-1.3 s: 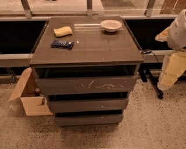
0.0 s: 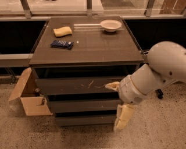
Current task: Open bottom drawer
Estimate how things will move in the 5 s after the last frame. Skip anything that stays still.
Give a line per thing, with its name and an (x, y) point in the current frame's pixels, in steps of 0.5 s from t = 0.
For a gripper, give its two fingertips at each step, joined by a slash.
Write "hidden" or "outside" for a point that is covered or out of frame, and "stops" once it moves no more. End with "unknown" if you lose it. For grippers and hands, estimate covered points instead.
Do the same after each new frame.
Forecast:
robot gripper with yellow fingers: (105, 86)/(116, 130) (104, 91)/(116, 134) (101, 100)/(115, 138) (100, 105)/(115, 141) (99, 110)/(113, 143) (97, 111)/(112, 143) (99, 112)/(114, 142) (103, 112)/(117, 140) (106, 113)/(118, 139) (107, 115)/(117, 140) (107, 117)/(117, 142)

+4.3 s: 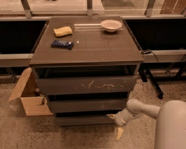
grey-brown bottom drawer: (89, 119) (89, 119) (89, 119) (89, 119) (89, 119) (89, 119) (89, 121) (89, 123) (89, 123) (89, 124) (89, 125)
robot gripper with yellow fingers: (107, 115)/(117, 140) (107, 116)/(117, 141) (106, 116)/(116, 140) (106, 115)/(114, 139) (107, 113)/(112, 136) (106, 113)/(110, 133) (104, 118)/(106, 129) (103, 121)/(104, 129) (102, 119)/(107, 136) (102, 119)/(107, 140) (101, 126)/(103, 137)

